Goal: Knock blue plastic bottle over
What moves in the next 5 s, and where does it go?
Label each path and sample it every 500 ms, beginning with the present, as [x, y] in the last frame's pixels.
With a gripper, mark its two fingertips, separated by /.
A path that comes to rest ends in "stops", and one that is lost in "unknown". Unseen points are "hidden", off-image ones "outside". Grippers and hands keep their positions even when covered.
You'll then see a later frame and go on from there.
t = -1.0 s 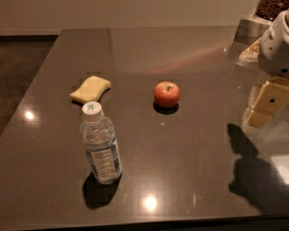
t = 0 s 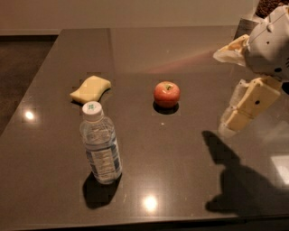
clear plastic water bottle: [101, 145] [101, 145] [101, 145] [101, 145] [101, 145] [98, 141] [115, 123] [143, 107] [172, 102] [183, 110] [181, 120]
robot gripper: [224, 134]/[214, 55] [182, 141]/[176, 63] [139, 148]/[138, 71] [106, 163]/[109, 85] [88, 175]/[90, 95] [78, 158]/[90, 107] [97, 136]/[106, 97] [126, 117]/[133, 83] [158, 114]/[159, 83] [172, 126]/[169, 95] [170, 141]/[166, 110]

